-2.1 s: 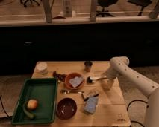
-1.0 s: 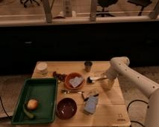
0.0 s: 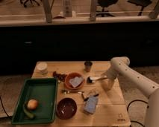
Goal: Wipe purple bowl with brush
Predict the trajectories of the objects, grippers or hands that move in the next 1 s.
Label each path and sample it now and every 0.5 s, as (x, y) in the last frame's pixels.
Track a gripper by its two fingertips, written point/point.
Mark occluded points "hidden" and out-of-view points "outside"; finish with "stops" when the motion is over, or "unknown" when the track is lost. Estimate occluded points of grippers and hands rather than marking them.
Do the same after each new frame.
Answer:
white dish brush with black bristles: (100, 79) (101, 80) (102, 82)
robot's right gripper: (109, 89)/(102, 76) (109, 89)/(101, 76) (106, 86)/(101, 79)

